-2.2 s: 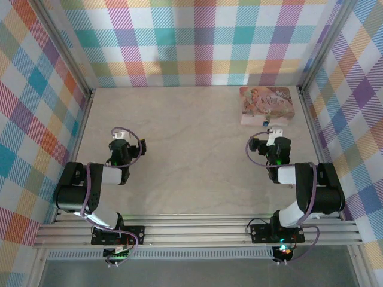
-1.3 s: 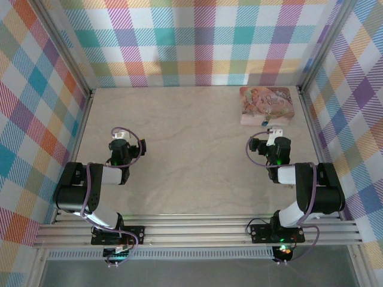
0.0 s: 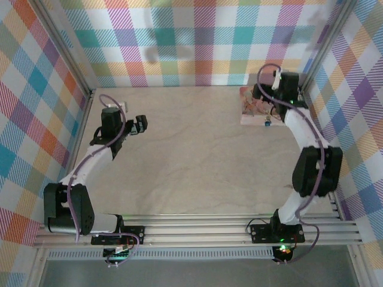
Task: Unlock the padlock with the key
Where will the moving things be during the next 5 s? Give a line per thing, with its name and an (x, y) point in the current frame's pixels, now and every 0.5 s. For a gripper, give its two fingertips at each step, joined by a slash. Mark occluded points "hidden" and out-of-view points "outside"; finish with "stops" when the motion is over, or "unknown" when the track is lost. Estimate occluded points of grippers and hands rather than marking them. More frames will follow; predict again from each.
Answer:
pink illustrated tin box: (267, 106) (258, 108) (244, 111) (224, 118) (220, 120) (216, 118) (198, 115) (183, 117) (177, 119) stops
small blue padlock: (267, 123) (257, 124) (242, 128) (225, 135) (222, 137) (218, 136) (200, 132) (185, 134) (182, 136) stops
robot's left gripper: (121, 119)/(142, 118) (147, 137)/(164, 134) (148, 142)/(164, 138) (149, 143)/(165, 136) (176, 125)/(189, 120) (192, 118)/(198, 115) (174, 113)/(179, 110) (154, 119)/(159, 116) (147, 123)/(154, 119) (148, 134)/(154, 130) (162, 141)/(168, 137)
robot's right gripper: (260, 89)/(280, 91) (238, 102)/(254, 102) (212, 113)/(227, 111) (191, 119)/(206, 116) (243, 111)/(260, 115) (235, 110)/(243, 113) (211, 108)/(216, 109) (180, 112)/(185, 112) (181, 109)/(190, 110) (200, 105)/(212, 107) (199, 118)/(210, 121)

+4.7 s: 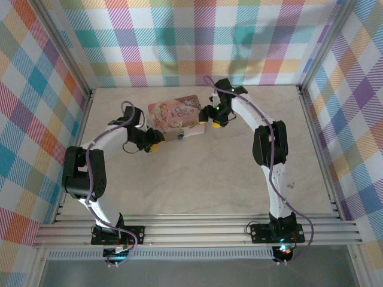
small metal keys on a ring: (290, 185) (290, 185) hidden (290, 185) hidden hidden hidden (286, 185) (270, 173) (241, 162) (210, 157)
robot's left gripper: (157, 144)/(163, 140) (164, 137)/(169, 133) (163, 135)/(170, 132) (171, 132)/(180, 130) (195, 144)/(204, 145) (211, 146)/(220, 148) (211, 148)/(220, 149) (214, 150)/(224, 151) (210, 156)/(219, 157) (210, 153)/(219, 150) (189, 146)/(199, 142)
robot's right gripper: (203, 122)/(214, 124) (194, 107)/(205, 110) (204, 114)/(216, 116) (249, 141)/(263, 146) (277, 176)/(290, 186) (288, 181)/(296, 192) (288, 180)/(295, 190) (290, 184)/(293, 187) (277, 170)/(277, 170) (245, 160)/(245, 160) (212, 156)/(213, 156)

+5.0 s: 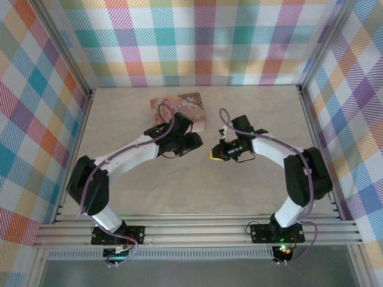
small metal keys on a ring: (210, 157) (202, 159) (195, 160) (195, 157) (192, 155) (193, 154) (193, 153) (194, 153) hidden hidden hidden
robot's left gripper: (190, 145)/(199, 141) (169, 162)/(179, 158) (171, 161)/(178, 153) (175, 144)/(178, 136) (185, 147)/(187, 139) (194, 149)/(196, 141) (193, 155)/(195, 145) (194, 152)/(195, 145) (191, 151)/(193, 145) (188, 139)/(197, 136) (198, 142)/(206, 145)
robot's right gripper: (213, 156)/(213, 156) (198, 162)/(198, 162) (199, 155)/(199, 155) (199, 155)/(199, 154) (197, 154)/(197, 154) (198, 153)/(198, 153) (199, 152)/(199, 152) (199, 152)/(199, 152) (201, 149)/(201, 149) (205, 146)/(206, 146) (211, 143)/(212, 143)

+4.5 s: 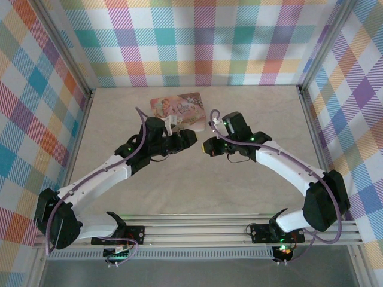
small metal keys on a ring: hidden hidden hidden (214, 146) (214, 145) (214, 145) (213, 145) (209, 143) (204, 141) stops
robot's left gripper: (188, 139)/(197, 136) (198, 142)/(207, 145) (204, 141)/(210, 144) (209, 144)/(214, 146) (211, 145)/(214, 147) (212, 145)/(215, 146) (215, 145)/(216, 145) (215, 143)/(215, 143) (203, 140)/(203, 140) (201, 144)/(201, 144) (201, 145)/(201, 145)
robot's right gripper: (206, 146)/(206, 146) (212, 143)/(212, 143) (217, 141)/(218, 142) (218, 141)/(218, 141) (218, 140)/(219, 140) (218, 139)/(218, 140) (218, 140)/(218, 140) (224, 131)/(231, 137) (226, 131)/(232, 129) (210, 138)/(211, 134) (205, 141)/(205, 137)

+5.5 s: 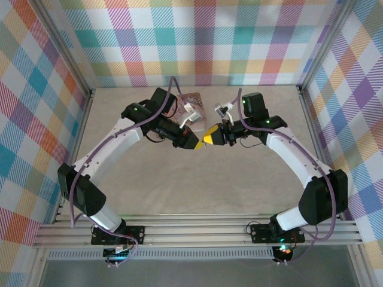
small metal keys on a ring: (205, 143) (206, 142) (210, 134) (215, 124) (215, 122) (216, 120) (206, 131) (205, 138) (204, 140) (202, 141) (202, 137)
robot's left gripper: (202, 145)/(202, 145) (201, 143)/(202, 146) (188, 125)/(195, 125) (209, 118)/(213, 116) (209, 117)/(210, 115) (214, 112)/(214, 112) (206, 122)/(206, 122) (205, 130)/(206, 130) (206, 130)/(206, 130) (204, 124)/(205, 126) (192, 119)/(196, 120)
robot's right gripper: (203, 139)/(203, 138) (203, 140)/(203, 140) (209, 127)/(210, 127) (214, 116)/(214, 116) (217, 116)/(217, 116) (215, 121)/(220, 121) (219, 123)/(221, 120) (208, 131)/(209, 128) (204, 135)/(205, 132) (203, 132)/(203, 132) (203, 127)/(203, 127)

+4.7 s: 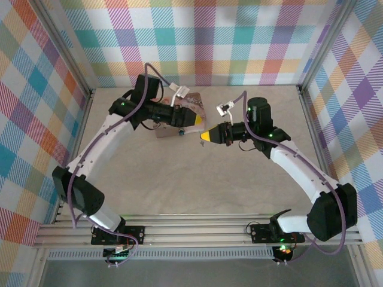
small metal keys on a ring: (202, 141) (202, 134) (203, 129) (204, 126) (204, 125) (205, 125) (205, 123) (208, 120) (206, 121) (206, 125) (206, 126)
robot's left gripper: (197, 119)/(202, 121) (193, 120)/(196, 120) (203, 121)/(204, 121) (202, 124)/(203, 124) (203, 123)/(204, 123) (204, 122)/(205, 121) (205, 120)/(206, 119) (207, 116)/(208, 115) (205, 118)/(206, 117) (204, 118)/(204, 117) (205, 121)/(205, 120)
robot's right gripper: (202, 134)/(202, 134) (204, 123)/(204, 123) (206, 122)/(206, 122) (207, 121)/(207, 121) (207, 120)/(207, 120) (207, 119)/(208, 119) (207, 117)/(207, 117) (211, 113)/(211, 113) (209, 115)/(209, 115) (209, 120)/(209, 120) (209, 119)/(210, 119)

